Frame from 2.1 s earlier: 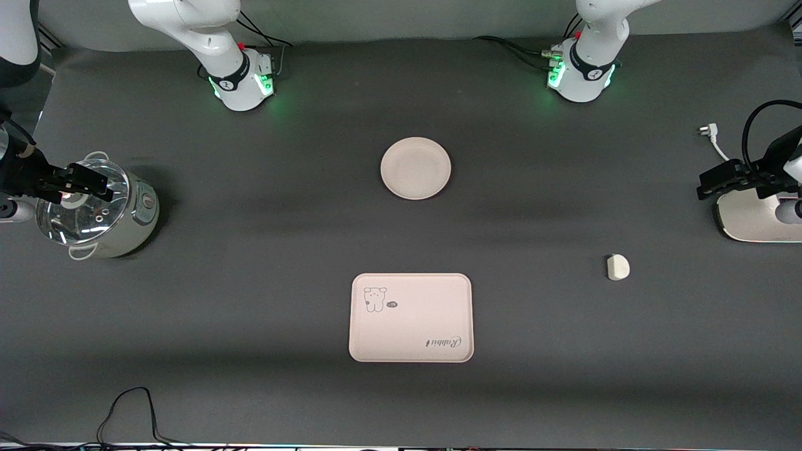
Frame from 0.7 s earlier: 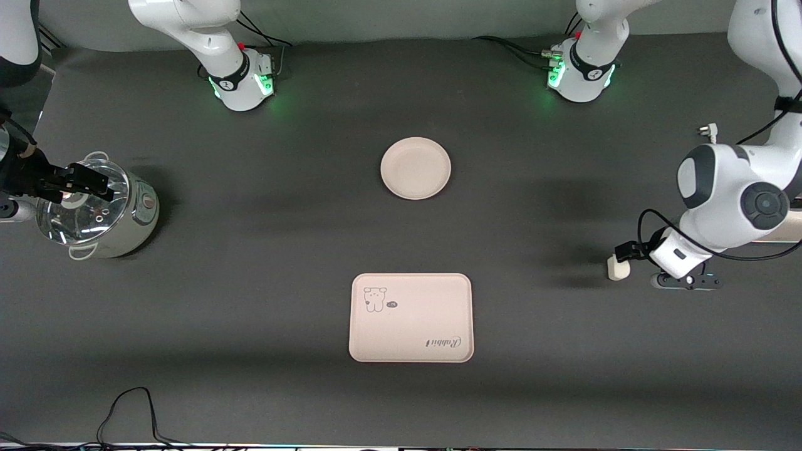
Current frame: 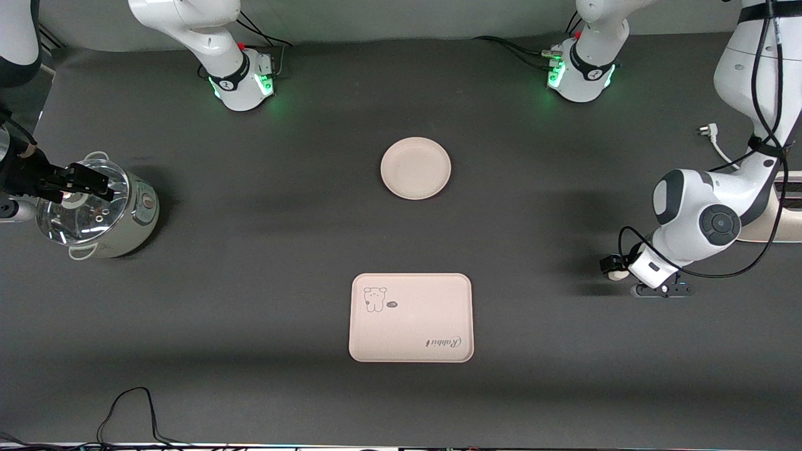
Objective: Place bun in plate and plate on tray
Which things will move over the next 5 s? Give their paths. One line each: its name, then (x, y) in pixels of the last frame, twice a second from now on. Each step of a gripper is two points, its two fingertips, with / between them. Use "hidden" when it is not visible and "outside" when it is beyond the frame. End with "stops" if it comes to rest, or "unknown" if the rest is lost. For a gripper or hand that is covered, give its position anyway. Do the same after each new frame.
white bun: (618, 267) (618, 267) hidden hidden hidden hidden hidden hidden hidden hidden (431, 177)
robot's left gripper: (606, 270)/(638, 269) (613, 268)/(625, 268) (556, 227)/(560, 227) (449, 159)/(452, 159) (431, 179)/(434, 179) (417, 171)/(424, 170) (405, 171)/(435, 165) (403, 171)/(434, 166) (403, 171)/(434, 166) (405, 184)/(437, 178) (474, 249)/(512, 245)
robot's right gripper: (64, 199)/(110, 197) (64, 199)/(111, 197) (65, 197)/(112, 195) (66, 197)/(112, 195) (67, 197)/(113, 195) (68, 197)/(114, 195) (68, 197)/(114, 195) (68, 197)/(114, 195) (68, 197)/(114, 195) (93, 193)/(138, 192) (139, 184)/(183, 183)

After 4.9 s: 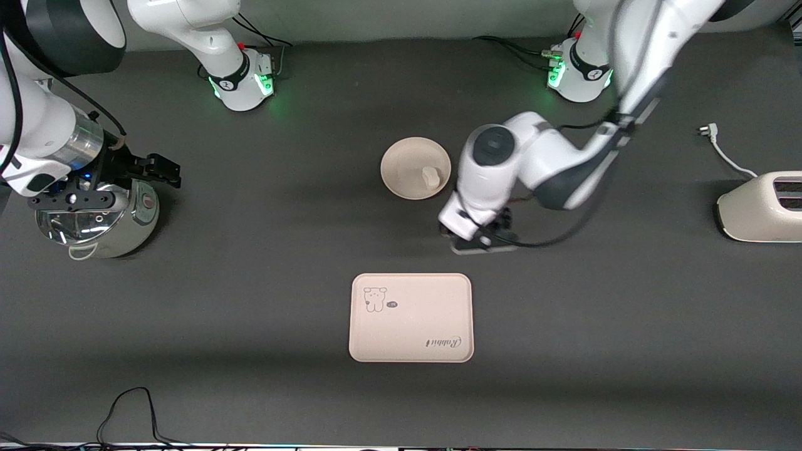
robot's left gripper: (451, 235)/(488, 231) (556, 269)/(601, 266) (633, 265)/(679, 267) (716, 212)/(770, 213) (697, 182)/(749, 183) (699, 186)/(752, 186) stops
robot's right gripper: (132, 185)/(177, 184) (204, 180)/(246, 180) (310, 137)/(352, 137) (356, 121)/(397, 117) (353, 165)/(388, 161) (367, 189)/(398, 185) (366, 188)/(395, 185) (371, 175)/(400, 171) (376, 174)/(393, 171) (384, 173)/(385, 173) (379, 169)/(380, 169)

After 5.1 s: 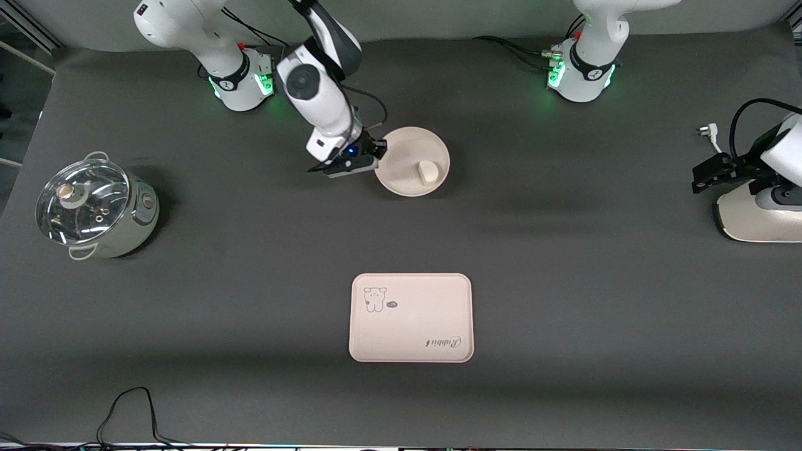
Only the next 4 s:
white bun: (429, 170) (422, 176) (432, 263) (429, 294) (426, 325) stops
round cream plate: (411, 162) (404, 166) (413, 248) (412, 279) (410, 308) stops
robot's left gripper: (696, 189)/(749, 189) (696, 189)/(749, 190) (695, 195)/(749, 196) (687, 196)/(740, 199) (685, 196)/(738, 199) (691, 199)/(745, 201) (690, 199)/(744, 202) (692, 205)/(746, 208) (694, 207)/(748, 209)
robot's right gripper: (374, 166)/(375, 165) (364, 165)/(365, 165) (368, 250)/(370, 250) (368, 305)/(370, 305) (370, 308)/(371, 308) (372, 308)/(374, 308) (363, 308)/(383, 309) (335, 298)/(370, 299) (182, 221)/(223, 221)

